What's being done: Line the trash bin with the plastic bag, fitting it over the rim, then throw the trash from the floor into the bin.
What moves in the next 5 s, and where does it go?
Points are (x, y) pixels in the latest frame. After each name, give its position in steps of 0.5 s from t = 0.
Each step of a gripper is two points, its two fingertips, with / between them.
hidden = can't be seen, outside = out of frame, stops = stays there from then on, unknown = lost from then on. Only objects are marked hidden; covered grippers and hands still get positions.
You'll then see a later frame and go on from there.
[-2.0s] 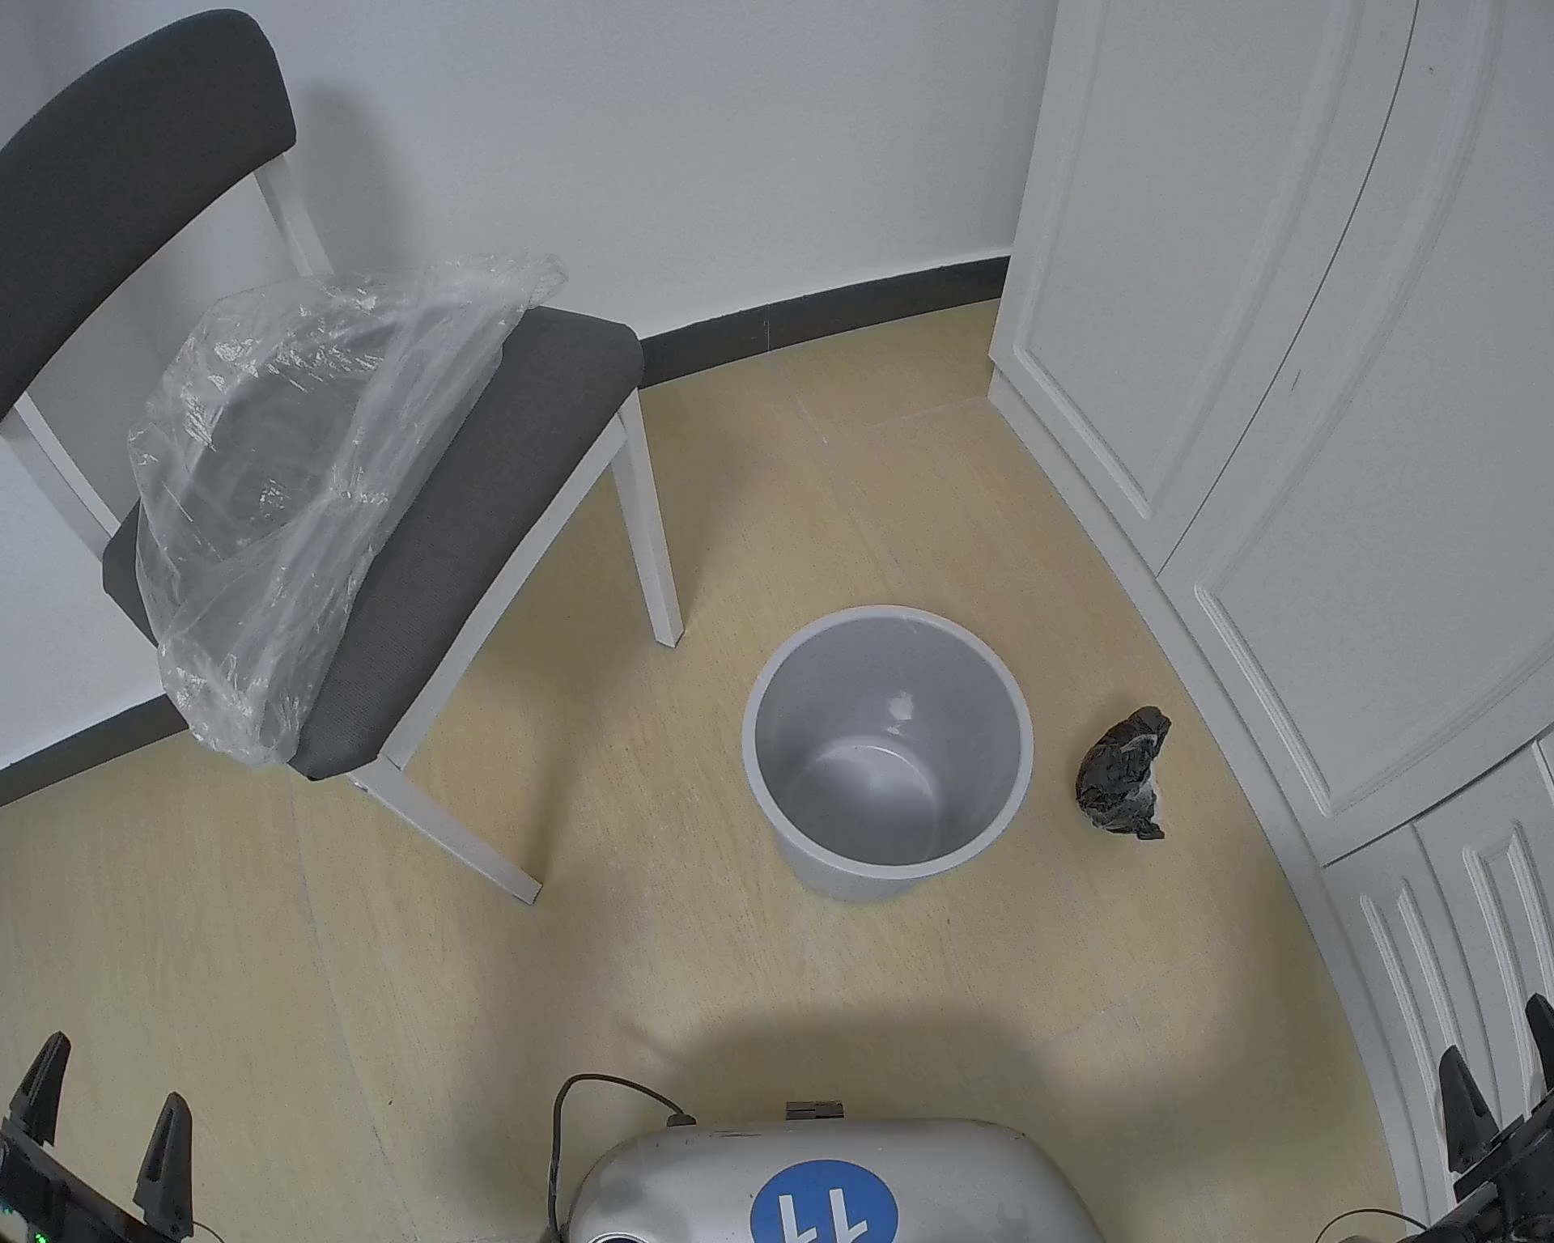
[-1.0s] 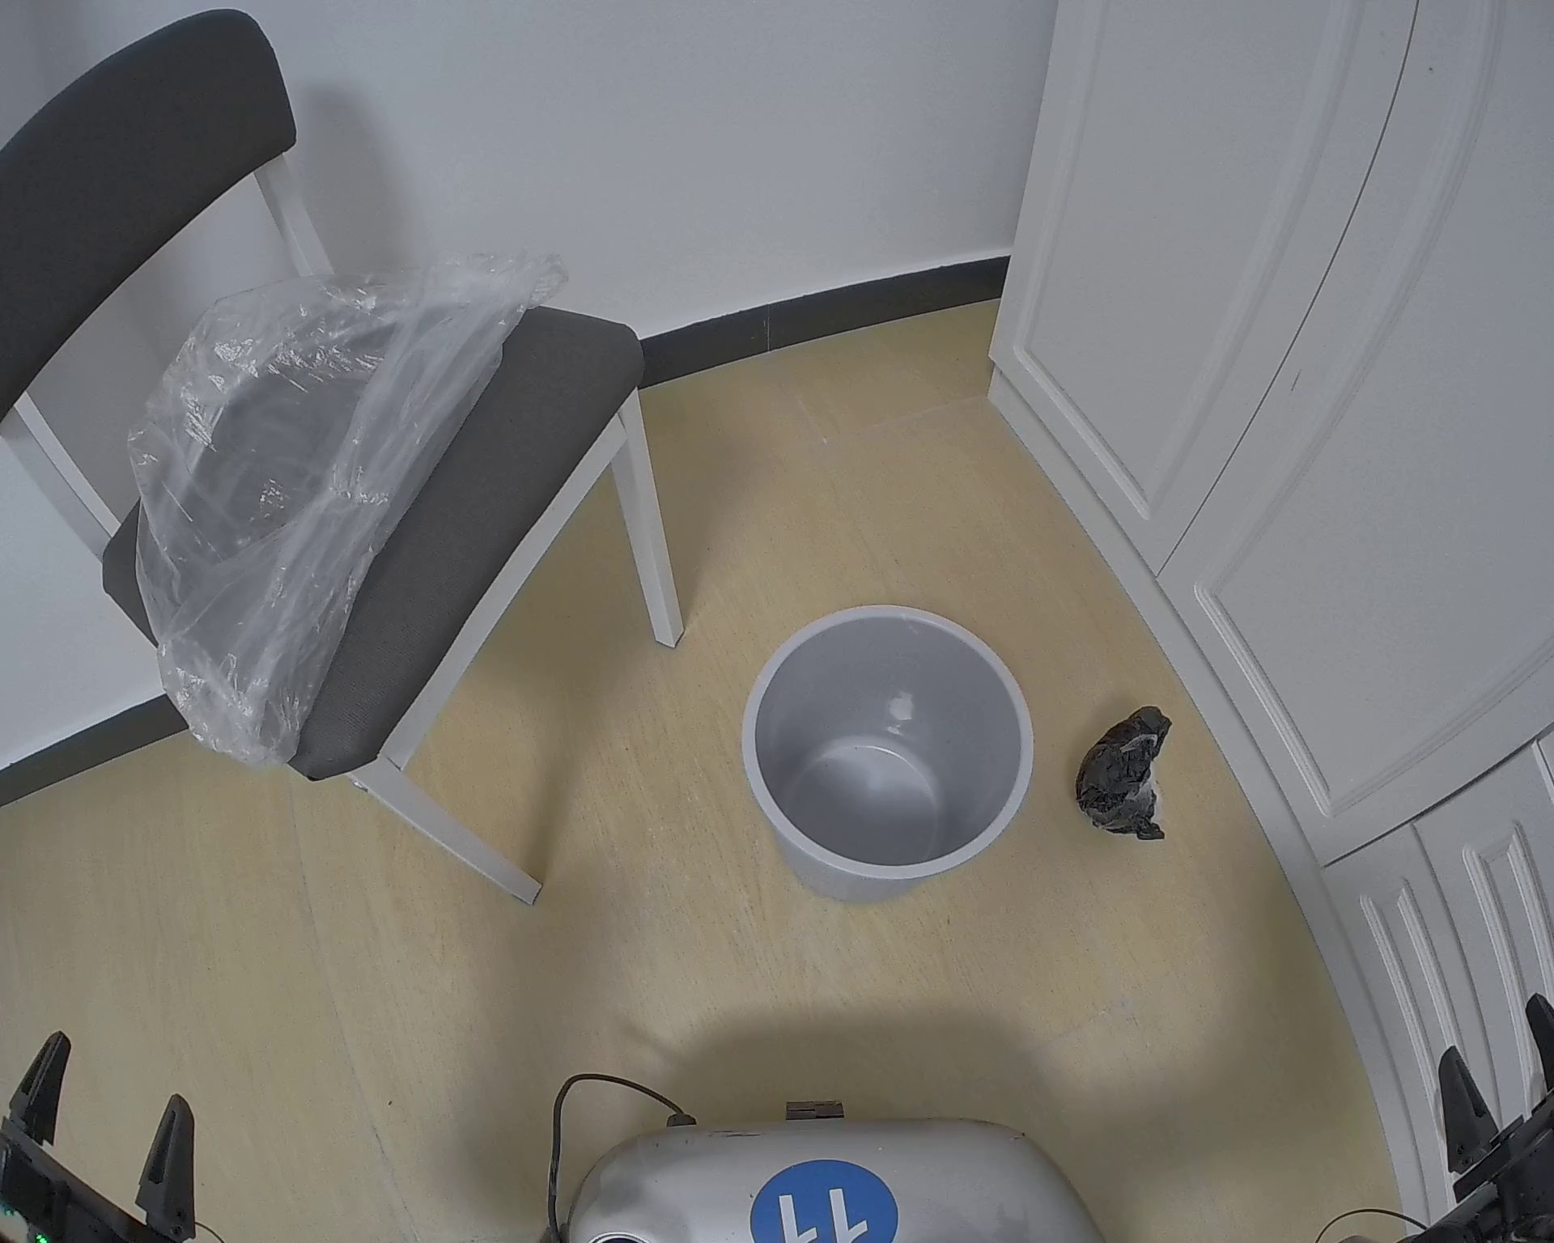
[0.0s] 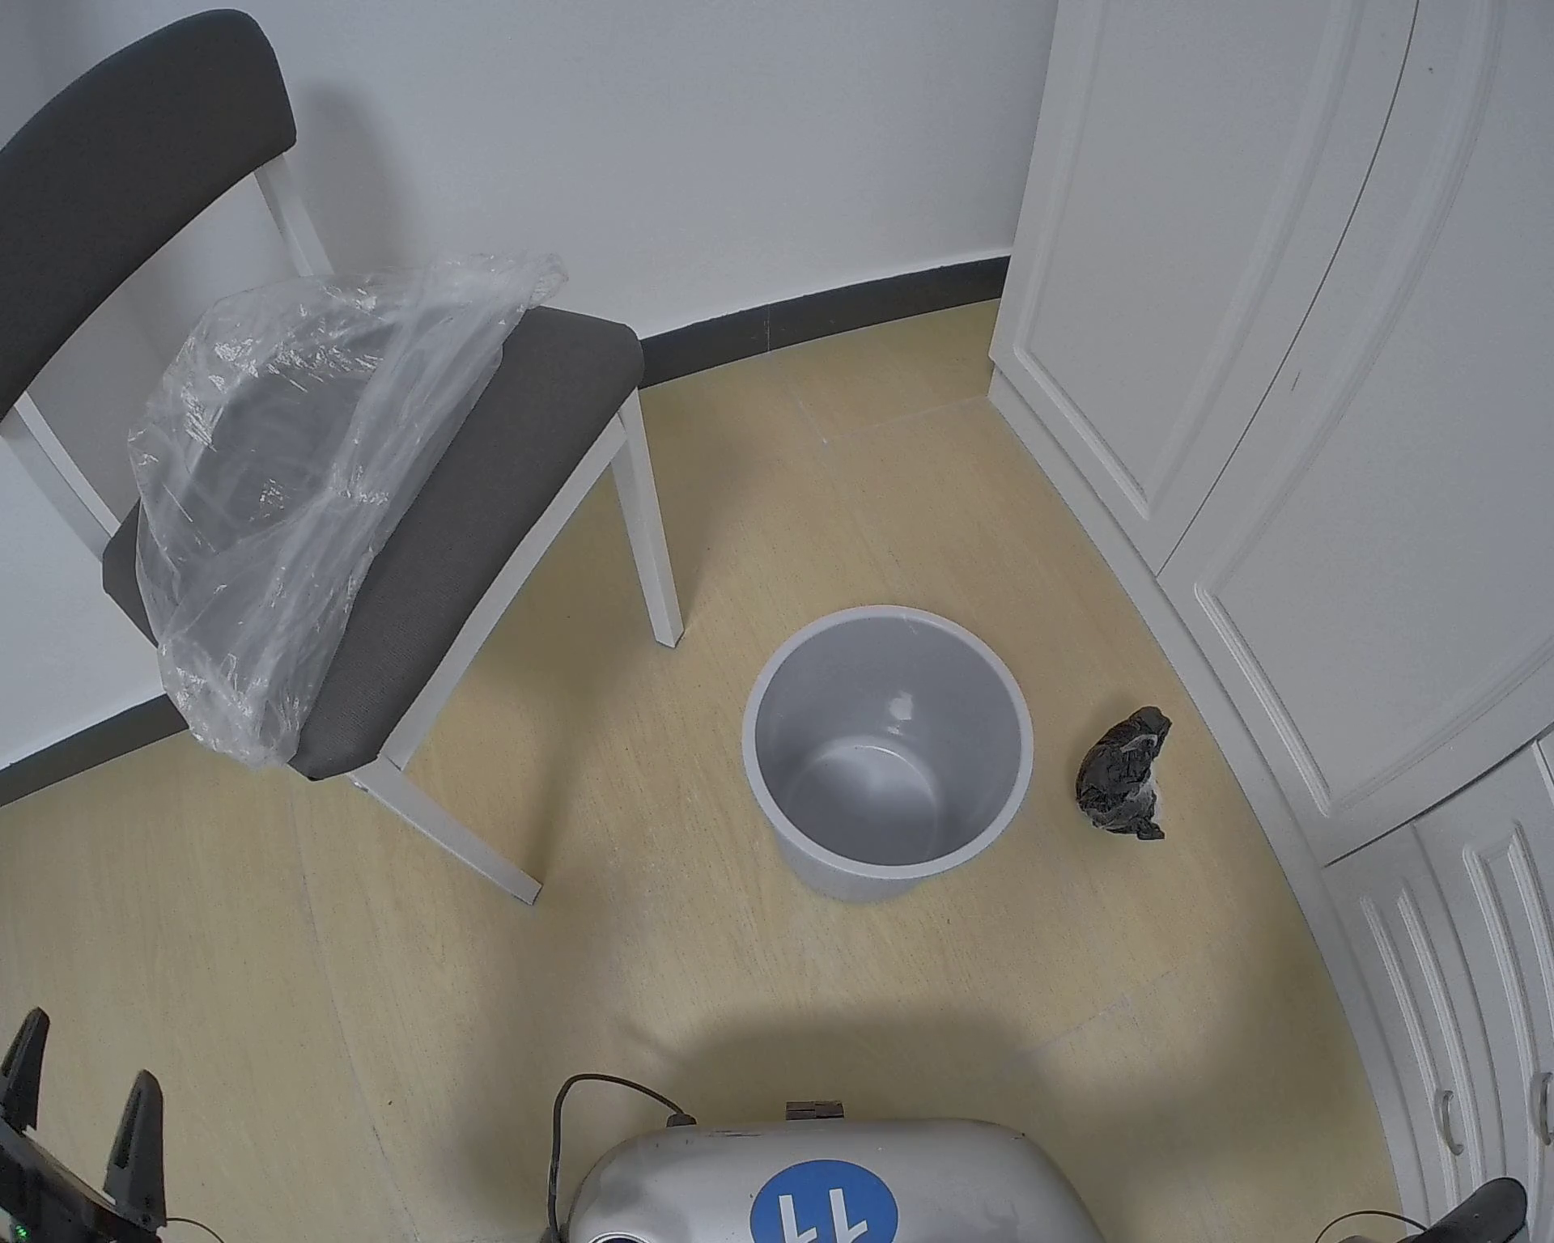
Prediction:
clear plastic bag: (308, 481) (308, 481) (308, 481) (308, 481) (308, 481) (307, 480) (302, 474) (292, 463) (284, 454) stops
robot's left gripper: (48, 1017)/(152, 1076) outside/(78, 988) (18, 723)/(117, 745) (91, 670)/(213, 714) (139, 701)/(274, 753) (159, 687)/(294, 718) (112, 692)/(236, 714) (15, 658)/(130, 665) (24, 650)/(138, 669) (83, 626)/(205, 662) (110, 618)/(226, 646)
robot's right gripper: outside outside outside (1551, 556)/outside (1522, 607)/outside (1518, 617)/outside (1523, 622)/outside (1545, 620)/outside outside (1547, 636)/outside (1542, 637)/outside

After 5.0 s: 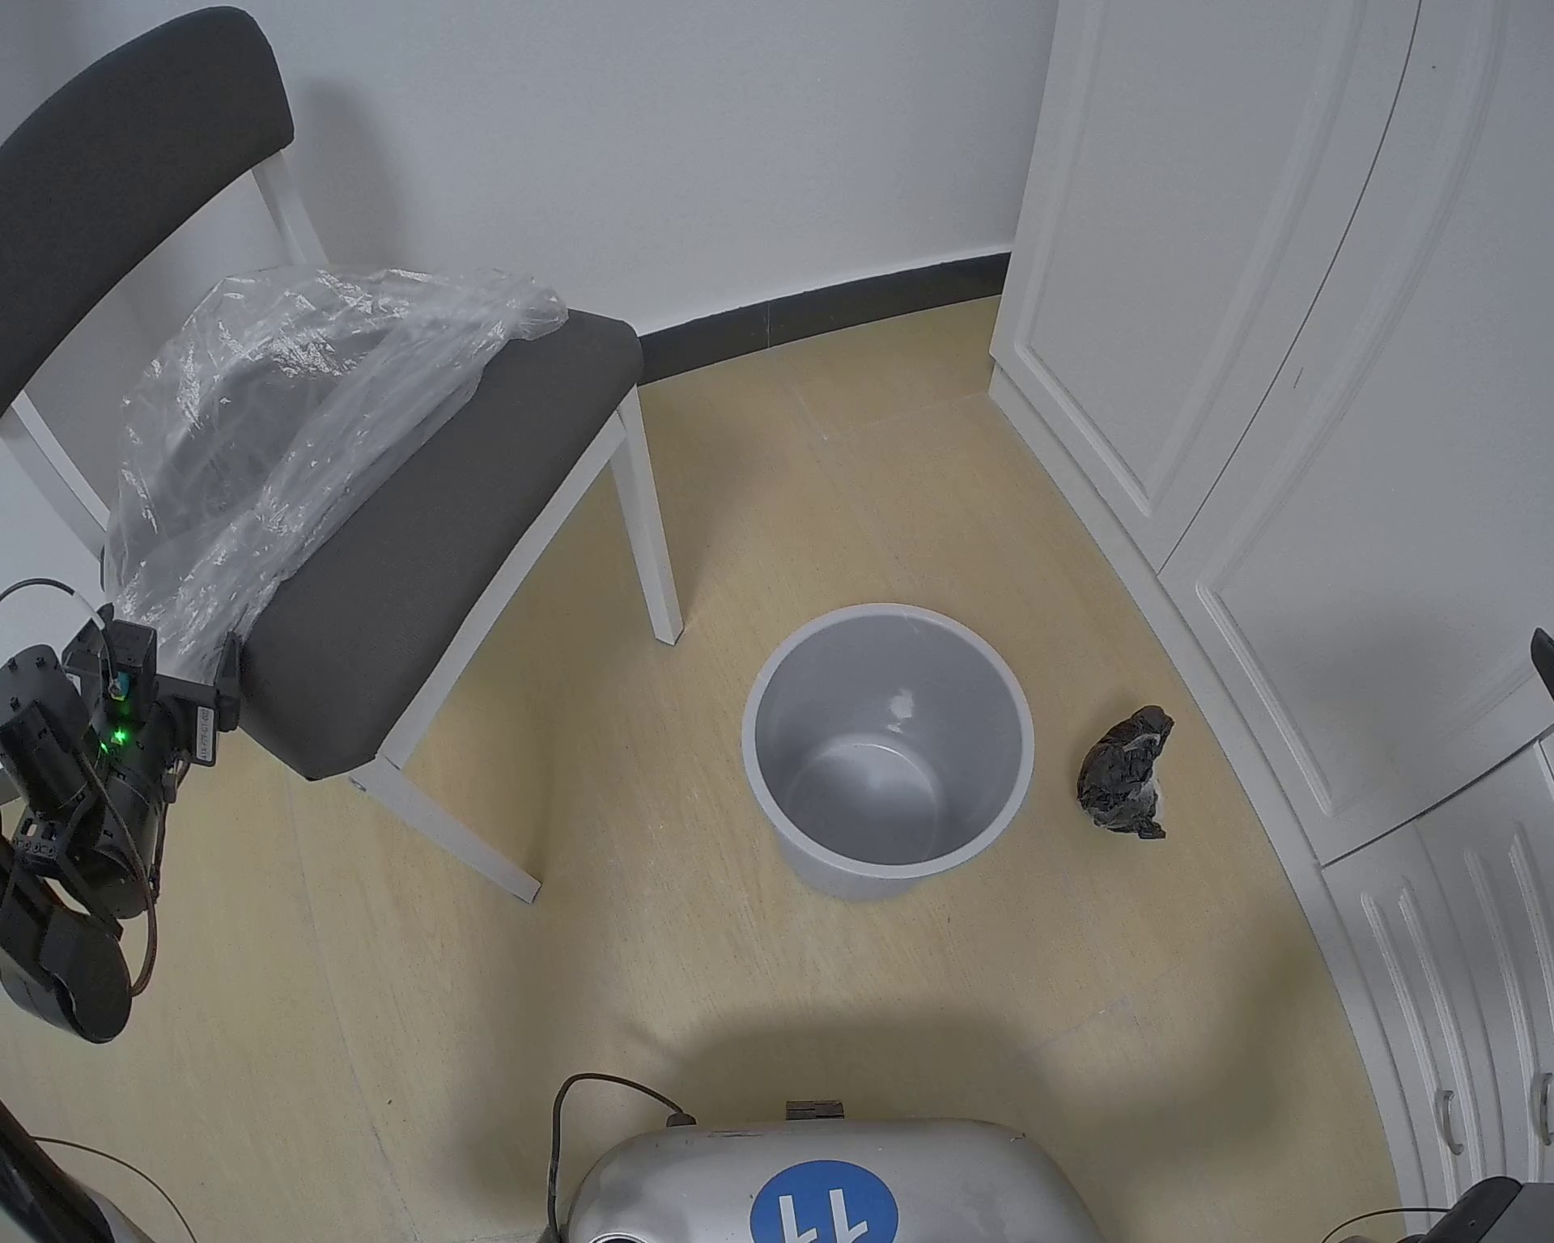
clear plastic bag: (284, 452) (279, 452) (268, 446) (271, 441) (267, 439) (267, 439) (267, 439) (270, 436) (272, 433) (274, 430) (327, 423)
robot's left gripper: (110, 618)/(226, 646) (57, 589)/(172, 605) (4, 566)/(110, 563) (76, 595)/(186, 604) (47, 572)/(155, 573) (43, 587)/(151, 588) (46, 604)/(150, 608) (54, 565)/(160, 557) (81, 549)/(188, 533) (136, 542)/(143, 541) (196, 512)/(202, 512)
robot's right gripper: (1542, 637)/outside (1541, 639)/outside (1540, 640)/outside (1533, 649)/outside (1532, 652)/outside (1532, 654)/outside (1533, 654)/outside (1533, 654)/outside (1535, 652)/outside (1535, 651)/outside (1531, 558)/outside

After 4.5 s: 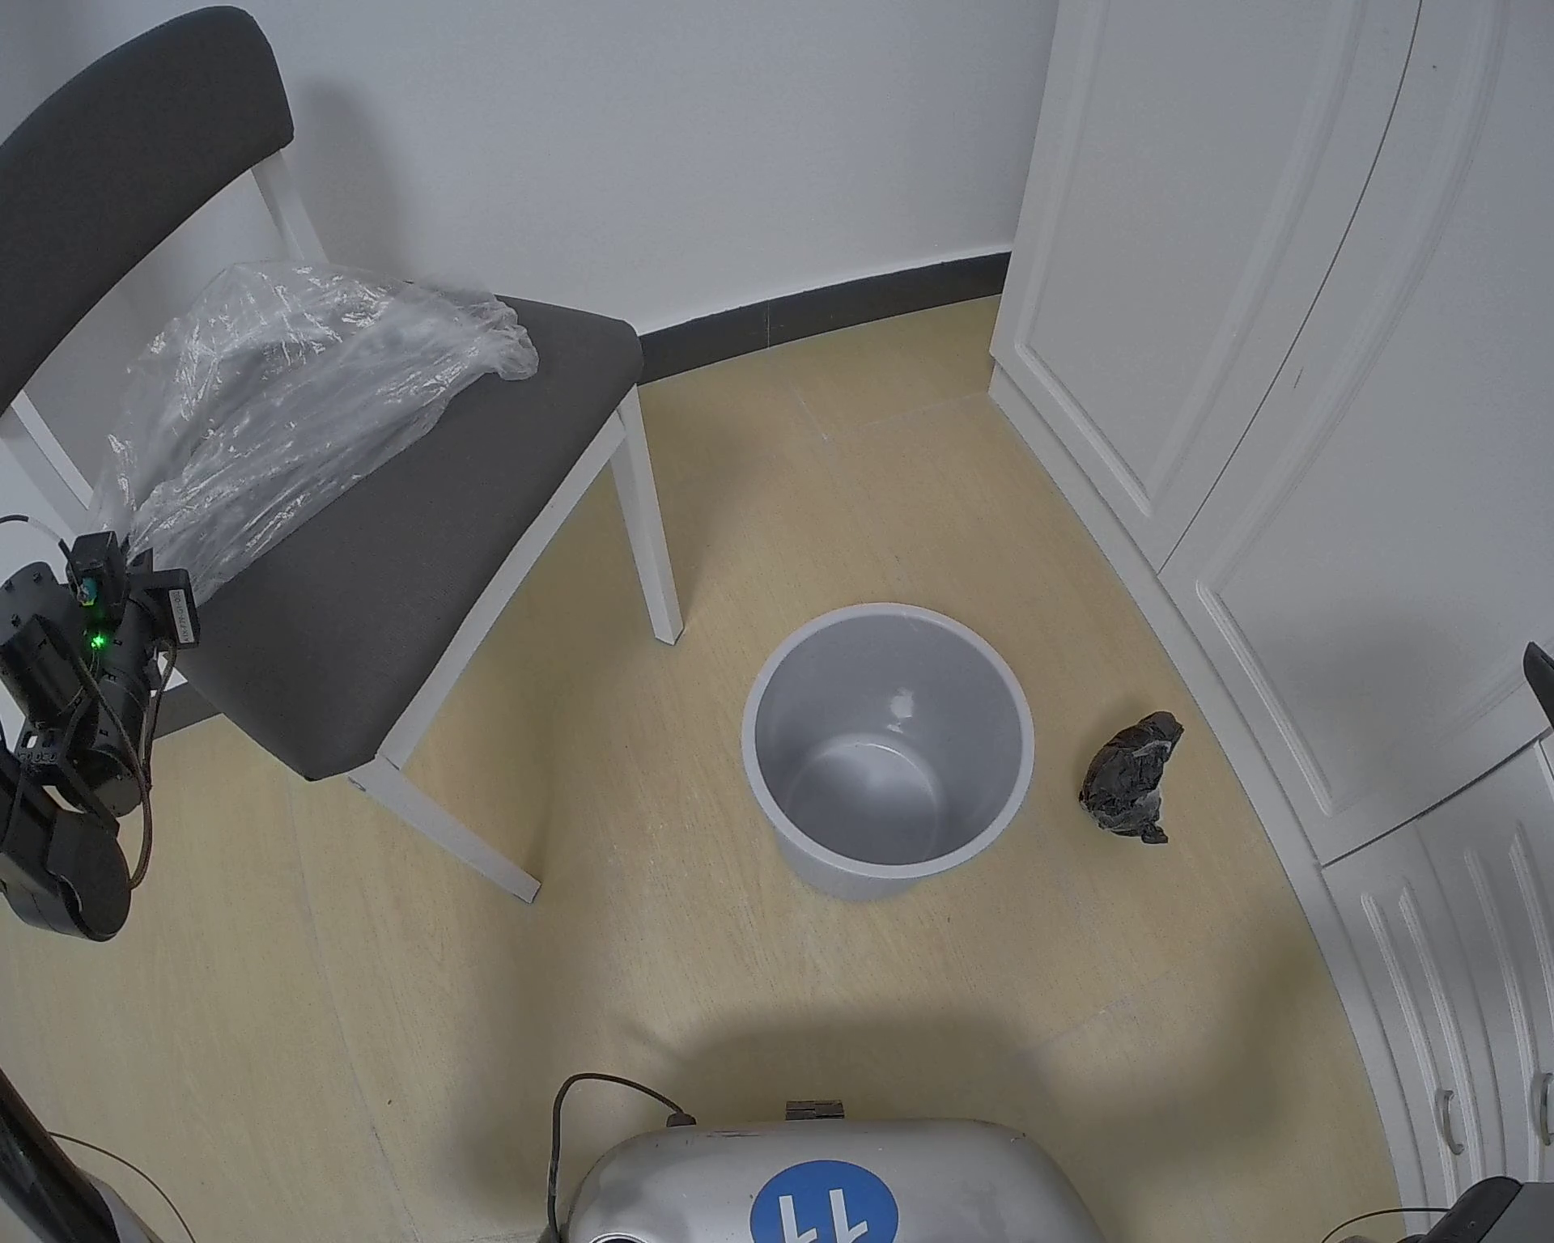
clear plastic bag: (274, 430) (327, 423) (380, 416) (435, 409) (491, 404) (532, 410) (568, 419) (595, 433) (619, 476) (645, 515) (626, 563)
robot's left gripper: (136, 542)/(143, 541) (196, 512)/(202, 512) (312, 402)/(320, 401) (405, 267)/(414, 265) (412, 216)/(422, 213) (415, 188)/(425, 184) (432, 158)/(442, 153) (451, 153)/(462, 148) (488, 133)/(500, 126) (495, 131)/(508, 124) (477, 123)/(489, 116)
robot's right gripper: (1535, 651)/outside (1531, 558)/outside (1339, 507)/(1426, 511) (1040, 620)/(1185, 617) (955, 683)/(1108, 677) (866, 699)/(1024, 698) (793, 677)/(945, 700) (783, 612)/(926, 660) (767, 620)/(903, 671) (761, 637)/(897, 683) (800, 838)/(945, 835)

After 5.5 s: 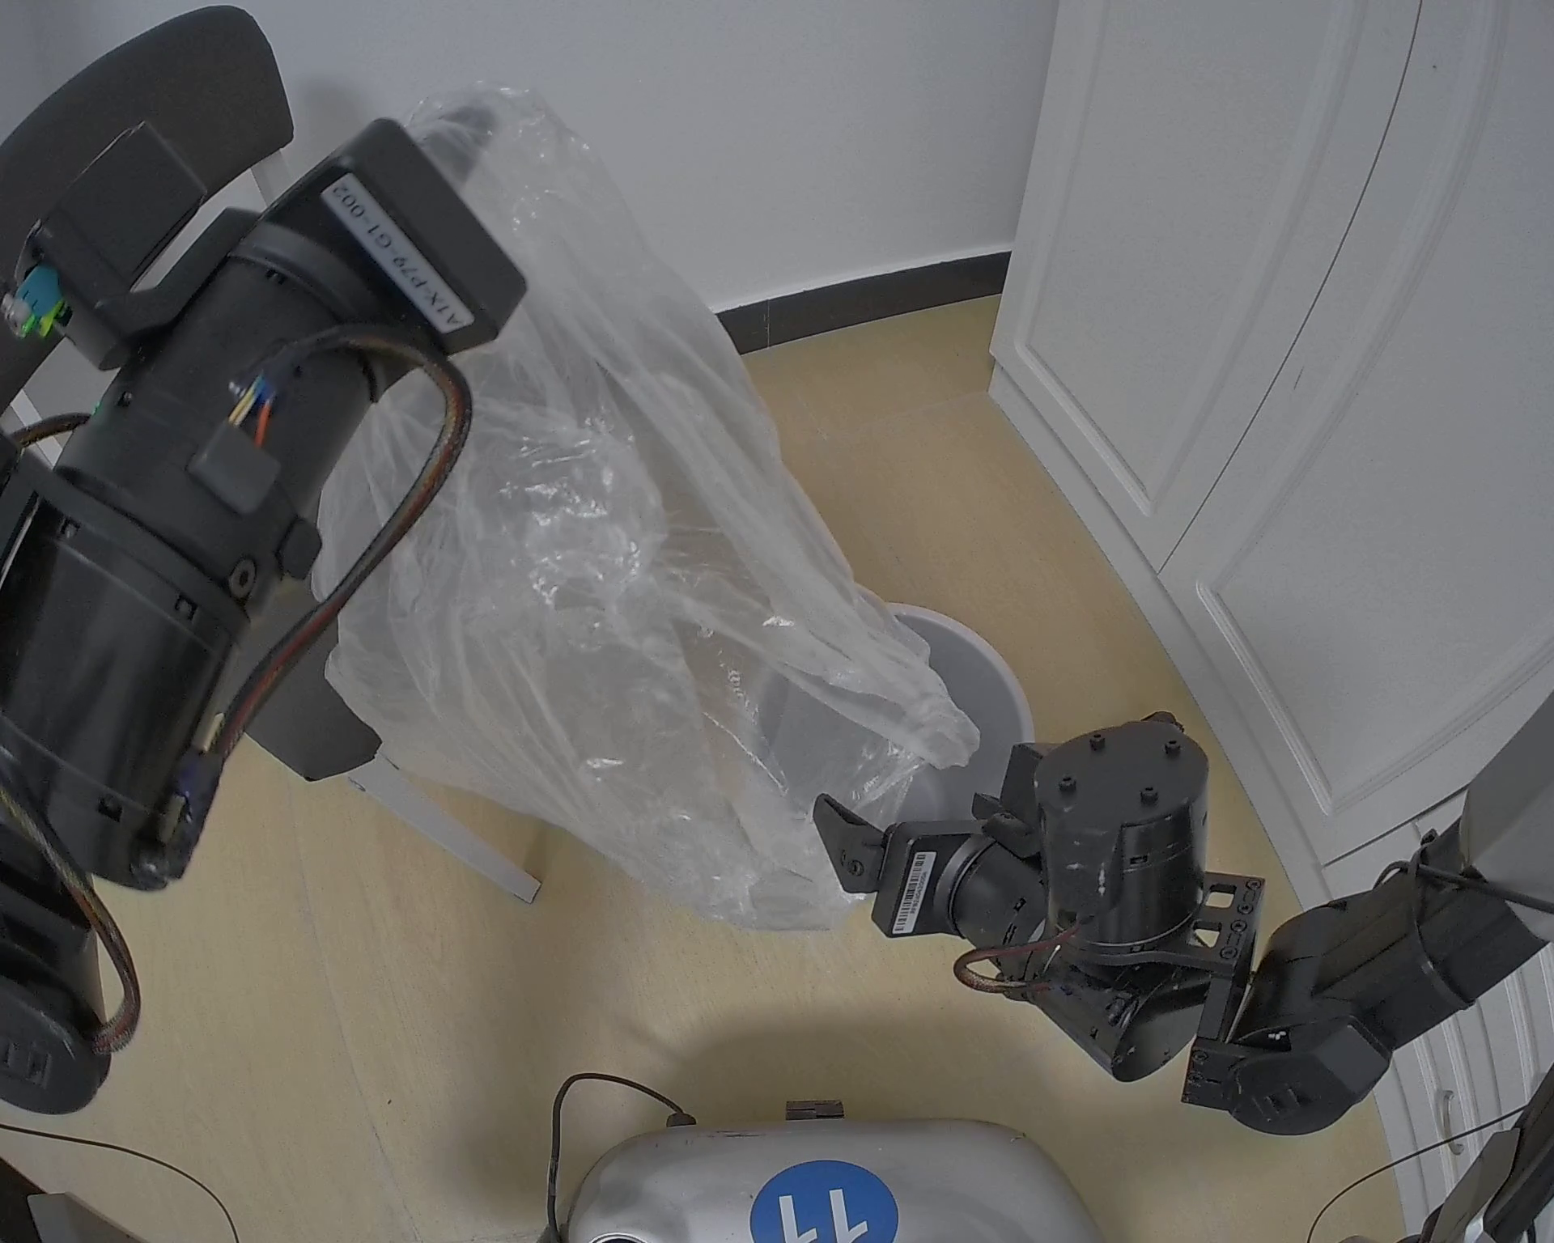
clear plastic bag: (617, 539) (595, 498) (601, 492) (598, 505) (591, 508) (603, 501) (648, 508) (722, 538) (796, 567) (844, 596) (853, 623)
robot's left gripper: (475, 128)/(487, 121) (474, 125)/(486, 118) (475, 124)/(487, 117) (473, 125)/(485, 118) (473, 124)/(485, 117) (474, 126)/(486, 119) (479, 140)/(491, 134) (487, 244)/(499, 241) (508, 386)/(519, 386) (537, 510)/(546, 512) (527, 566)/(536, 569)
robot's right gripper: (827, 803)/(976, 802) (763, 784)/(899, 814) (712, 774)/(849, 810) (708, 773)/(850, 807) (693, 811)/(833, 839) (742, 812)/(802, 824) (857, 726)/(864, 727) (989, 638)/(997, 639) (1078, 599)/(1086, 600) (1137, 568)/(1144, 569) (1149, 579)/(1156, 580)

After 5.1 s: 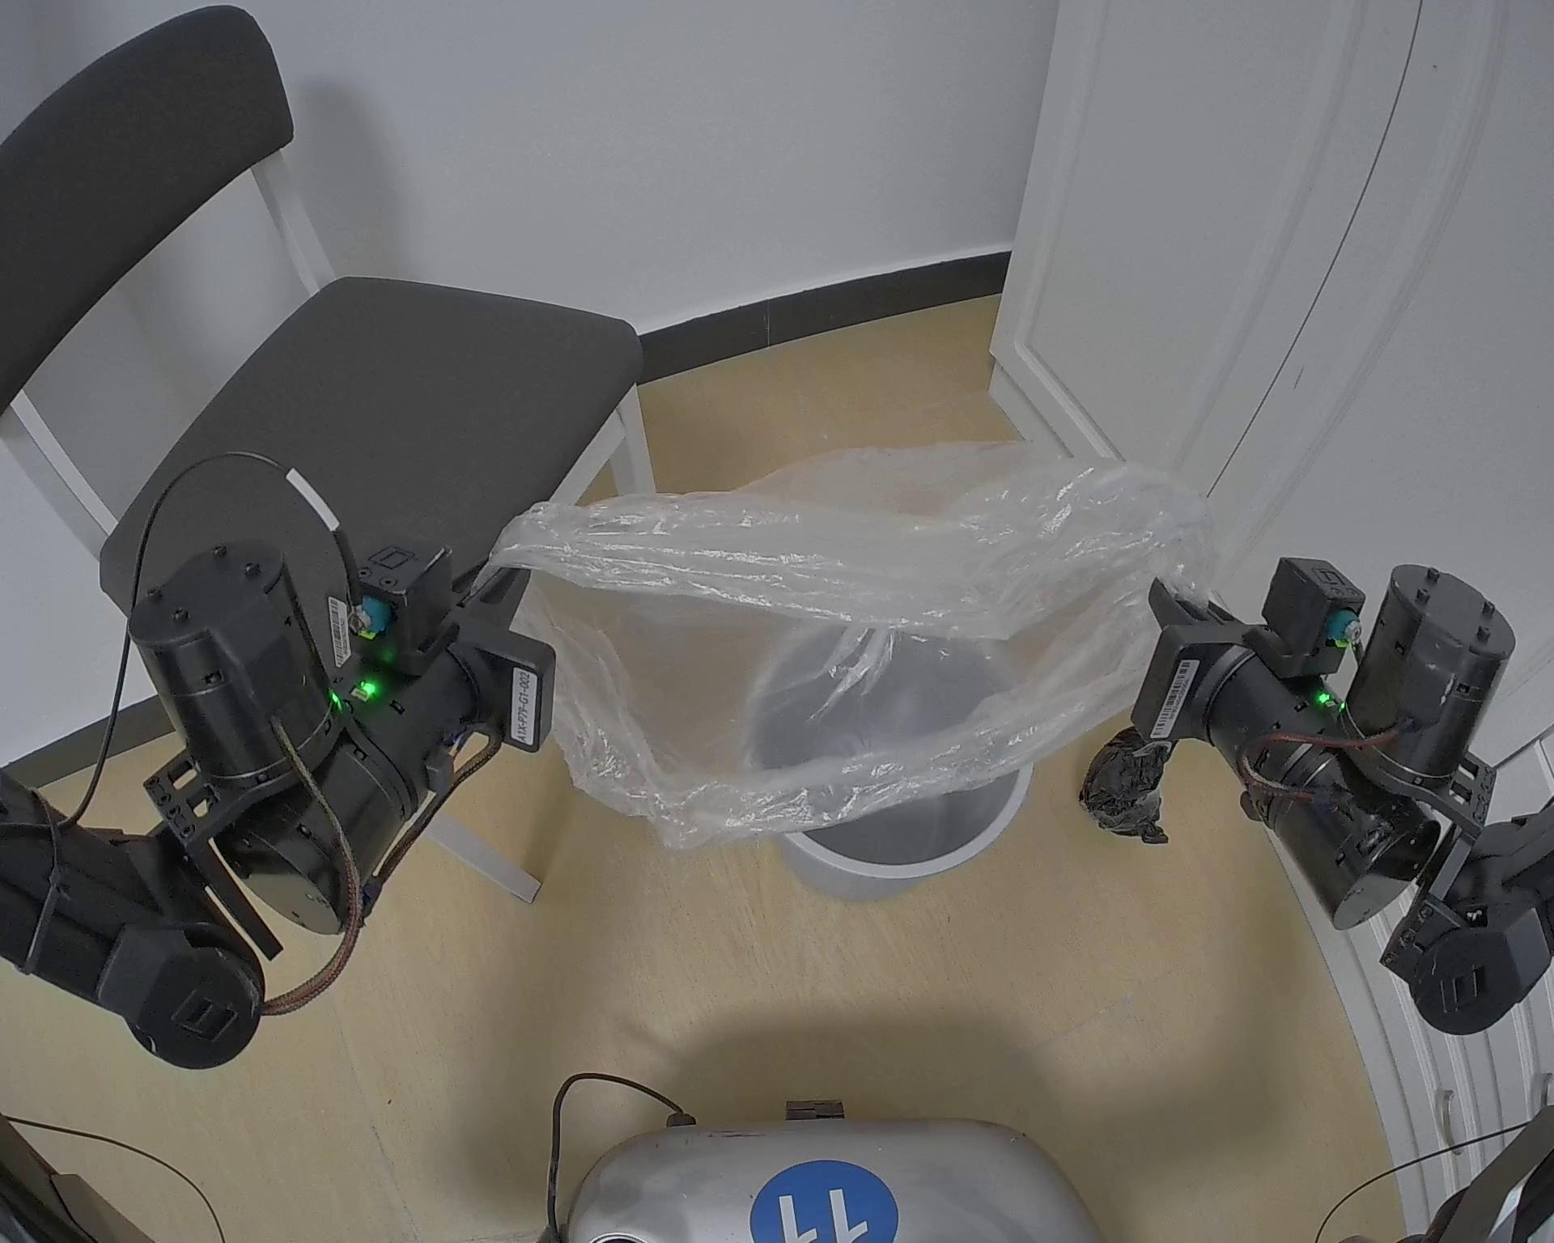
clear plastic bag: (855, 629) (856, 632) (850, 637) (837, 653) (830, 676) (833, 671) (853, 668) (893, 672) (903, 703) (906, 740) (909, 738)
robot's left gripper: (515, 564)/(524, 567) (498, 565)/(506, 568) (474, 554)/(482, 557) (458, 548)/(466, 551) (445, 543)/(453, 545) (438, 542)/(446, 545) (502, 523)/(510, 526) (642, 541)/(651, 544) (704, 554)/(713, 556) (735, 584)/(744, 587) (752, 554)/(760, 555)
robot's right gripper: (1158, 588)/(1165, 588) (1193, 633)/(1200, 632) (1211, 683)/(1218, 681) (1223, 708)/(1230, 706) (1242, 717)/(1248, 714) (1255, 726)/(1261, 723) (1252, 708)/(1258, 705) (1195, 658)/(1202, 655) (1139, 713)/(1146, 710) (1137, 717)/(1144, 714) (1131, 694)/(1138, 693)

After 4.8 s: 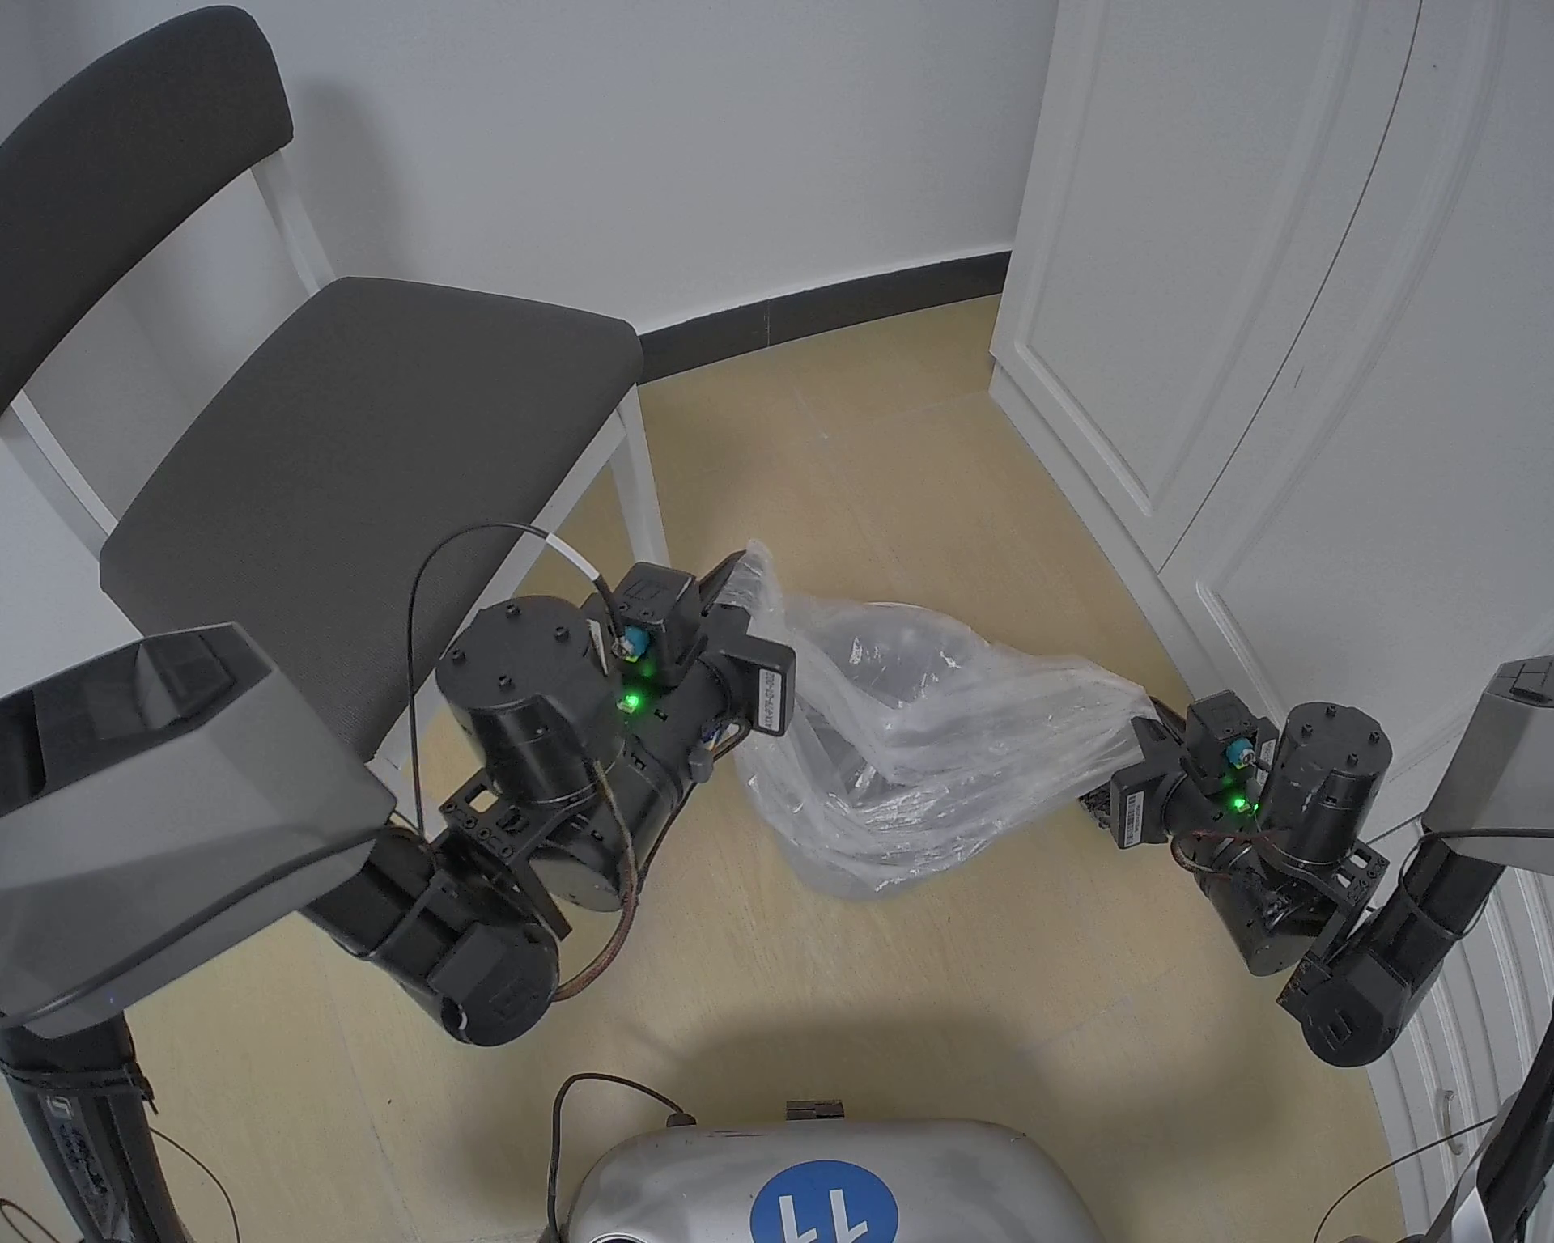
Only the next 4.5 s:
clear plastic bag: (910, 733) (907, 745) (913, 755) (942, 755) (930, 755) (908, 748) (908, 738) (908, 728) (923, 760) (918, 767)
robot's left gripper: (744, 567)/(753, 569) (774, 564)/(782, 566) (794, 595)/(802, 596) (829, 611)/(836, 612) (771, 618)/(778, 618) (772, 578)/(779, 578) (748, 539)/(755, 538) (767, 538)/(775, 538) (839, 628)/(845, 628) (864, 668)/(871, 669)
robot's right gripper: (1138, 707)/(1144, 705) (1113, 700)/(1120, 699) (1093, 722)/(1100, 720) (1145, 695)/(1152, 694) (1155, 705)/(1160, 704) (1110, 692)/(1117, 691) (1120, 673)/(1126, 672) (1121, 681)/(1127, 680) (1094, 728)/(1100, 726) (1108, 724)/(1115, 723)

